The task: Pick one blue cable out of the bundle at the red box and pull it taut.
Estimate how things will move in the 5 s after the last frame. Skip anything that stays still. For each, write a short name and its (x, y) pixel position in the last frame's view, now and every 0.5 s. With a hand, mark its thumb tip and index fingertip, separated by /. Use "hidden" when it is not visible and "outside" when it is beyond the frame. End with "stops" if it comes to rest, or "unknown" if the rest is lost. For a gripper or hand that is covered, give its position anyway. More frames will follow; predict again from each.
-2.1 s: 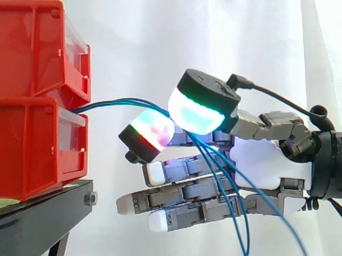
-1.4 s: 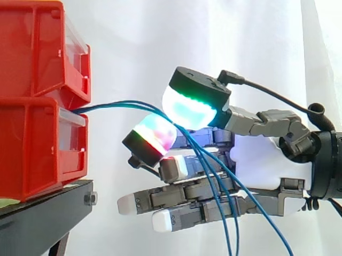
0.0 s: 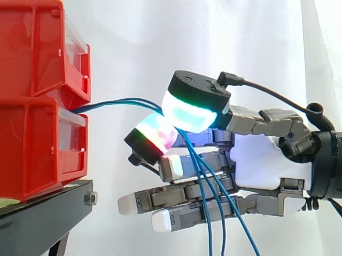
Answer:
blue cable with white tag: (181, 131) (180, 131) (181, 132) (185, 133) (179, 131) (178, 131) (177, 132) (185, 133) (192, 132) (187, 131) (178, 125)
plain blue cable: (176, 127) (176, 128) (178, 129) (182, 132) (176, 130) (175, 129) (174, 129) (183, 133) (190, 132) (185, 130) (175, 122)
plain blue cable: (188, 140) (187, 141) (188, 142) (194, 145) (188, 144) (187, 143) (186, 142) (198, 146) (207, 146) (200, 144) (188, 138)
five-fingered robot hand: (170, 118)/(168, 119) (173, 126)/(166, 119) (175, 128)/(165, 119) (171, 114)/(165, 119) (169, 119)/(165, 119) (171, 123)/(165, 119) (173, 127)/(164, 119) (172, 115)/(166, 119) (172, 107)/(168, 117) (170, 111)/(168, 117) (170, 113)/(170, 115)

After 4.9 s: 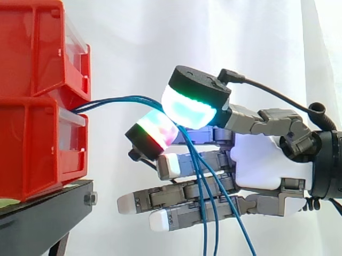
blue cable with white tag: (178, 126) (178, 121) (177, 117) (178, 117) (180, 118) (186, 121) (188, 122) (184, 121) (180, 120) (181, 122) (185, 124)
plain blue cable: (175, 123) (175, 118) (175, 114) (176, 115) (179, 117) (184, 120) (186, 121) (181, 121) (177, 120) (173, 122) (169, 125)
plain blue cable: (187, 138) (193, 140) (197, 141) (196, 143) (176, 149) (148, 157) (146, 158) (146, 158) (145, 158) (144, 159) (142, 160)
five-fingered robot hand: (169, 114)/(169, 116) (171, 111)/(171, 114) (173, 110)/(171, 111) (175, 115)/(171, 109) (179, 121)/(171, 108) (178, 113)/(170, 108) (173, 103)/(169, 108) (173, 106)/(169, 108) (172, 109)/(168, 108) (173, 111)/(168, 108) (176, 111)/(167, 109)

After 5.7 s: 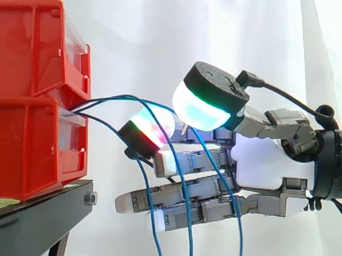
blue cable with white tag: (191, 128) (191, 132) (191, 130) (184, 128) (180, 127) (180, 127) (180, 132) (180, 153) (186, 156) (212, 139) (227, 127)
plain blue cable: (163, 131) (161, 136) (161, 135) (163, 133) (166, 132) (168, 132) (166, 137) (154, 160) (160, 161) (173, 146) (157, 151)
plain blue cable: (139, 162) (133, 166) (137, 163) (139, 162) (139, 162) (139, 162) (138, 163) (135, 169) (141, 168) (139, 170) (130, 173)
five-fingered robot hand: (180, 112)/(166, 110) (175, 101)/(165, 114) (170, 102)/(167, 114) (168, 109)/(169, 116) (168, 111)/(169, 117) (167, 112)/(169, 117) (168, 118)/(170, 123) (175, 148)/(176, 151) (191, 159)/(190, 160) (214, 139)/(216, 140) (226, 125)/(228, 127)

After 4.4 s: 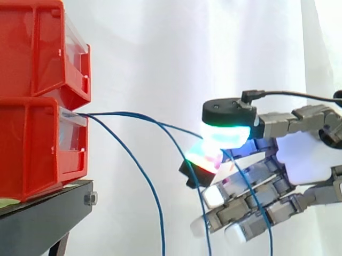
blue cable with white tag: (208, 141) (227, 128) (227, 124) (227, 124) (228, 124) (228, 124) (229, 124) (229, 124) (228, 123) stops
plain blue cable: (176, 145) (160, 148) (145, 164) stops
plain blue cable: (142, 170) (130, 173) stops
five-fingered robot hand: (211, 142)/(213, 143) (226, 126)/(228, 128) (226, 123)/(228, 125) (226, 123)/(228, 125) (225, 121)/(228, 125) (224, 121)/(228, 125) (224, 119)/(228, 124) (224, 119)/(228, 124) (224, 117)/(228, 123) (225, 113)/(228, 122) (225, 113)/(228, 122)

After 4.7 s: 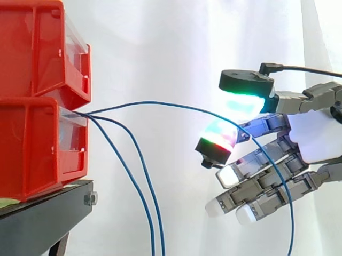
five-fingered robot hand: (225, 110)/(228, 122) (225, 114)/(228, 122) (225, 118)/(229, 122) (225, 117)/(229, 121) (224, 116)/(229, 121) (224, 115)/(229, 121) (224, 115)/(229, 121) (222, 112)/(229, 121) stops

